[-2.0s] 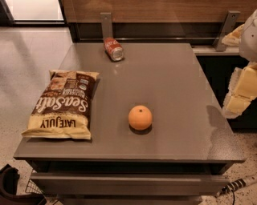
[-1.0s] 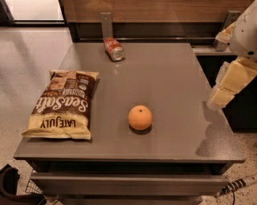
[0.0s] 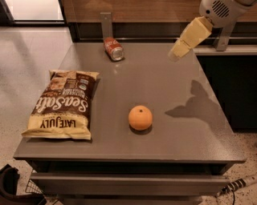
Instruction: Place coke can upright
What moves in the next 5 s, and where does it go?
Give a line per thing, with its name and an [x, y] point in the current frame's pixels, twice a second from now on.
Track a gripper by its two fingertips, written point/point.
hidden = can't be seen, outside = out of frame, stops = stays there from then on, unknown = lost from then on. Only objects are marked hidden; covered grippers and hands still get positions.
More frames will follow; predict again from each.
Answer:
robot gripper: [172, 58]/[202, 10] [157, 43]/[191, 3] [142, 34]/[179, 1] [129, 31]/[167, 3] [117, 30]/[157, 7] [110, 32]/[152, 13] [98, 36]/[139, 17] [92, 40]/[133, 19] [86, 44]/[127, 21] [86, 44]/[127, 23] [89, 46]/[129, 26]

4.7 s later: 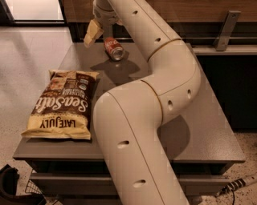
robot gripper: [87, 45]/[128, 24] [89, 47]/[129, 26] [91, 43]/[130, 26] [93, 42]/[131, 24] [94, 43]/[131, 26] [94, 50]/[131, 34] [94, 54]/[130, 38] [93, 55]/[130, 39] [92, 56]/[129, 40] [92, 57]/[128, 42] [92, 59]/[128, 44]

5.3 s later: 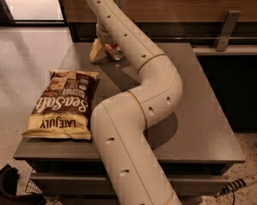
red coke can: [114, 49] [113, 49] [110, 50] [112, 49] [112, 49] [112, 49] [113, 46] [114, 43] [117, 37] [121, 33] [128, 30]
robot gripper: [92, 60]/[128, 46] [96, 61]/[125, 49] [98, 60]/[120, 52] [103, 58]/[120, 53] [103, 58]/[120, 53] [103, 57]/[120, 52] [105, 55]/[122, 50] [107, 51]/[123, 46] [109, 45]/[125, 40] [113, 41]/[129, 35] [119, 38]/[135, 32]

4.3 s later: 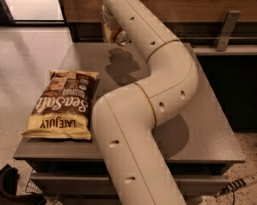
red coke can: [118, 33] [125, 31] [132, 29] [137, 31] [134, 35] [131, 37] [130, 39] [129, 42] [130, 42] [132, 42] [133, 42]
robot gripper: [111, 41]/[127, 36] [117, 39]/[133, 33] [123, 37]/[139, 30] [128, 39]/[143, 30] [125, 43]/[139, 33] [123, 44]/[136, 34] [122, 46]/[135, 35] [121, 49]/[133, 37] [122, 49]/[134, 38] [124, 49]/[136, 38] [126, 49]/[139, 38]

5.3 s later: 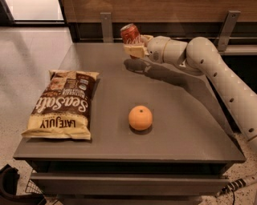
red coke can: [132, 41] [130, 40] [130, 40] [133, 40] [137, 41] [141, 42] [144, 42] [153, 45] [155, 48] [155, 49] [157, 50]
robot gripper: [125, 48]/[137, 37] [122, 47]/[135, 36] [123, 47]/[136, 36] [125, 48]/[138, 37] [129, 48]/[142, 37] [133, 49]/[146, 38] [137, 50]/[150, 38] [146, 53]/[160, 41] [147, 56]/[161, 44] [148, 56]/[162, 45] [150, 58]/[164, 46]

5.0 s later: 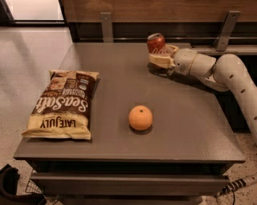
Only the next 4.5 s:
red coke can: [157, 50] [160, 52] [163, 54] [166, 55] [169, 56] [170, 57] [170, 57] [170, 58] [169, 58] [148, 66]
robot gripper: [150, 58]/[164, 46] [152, 59]/[167, 48] [155, 60]/[170, 49] [158, 61]/[173, 50] [161, 62]/[176, 52] [162, 64]/[178, 53] [162, 64]/[178, 54] [161, 64]/[177, 53] [158, 64]/[177, 52] [156, 71]/[180, 49]

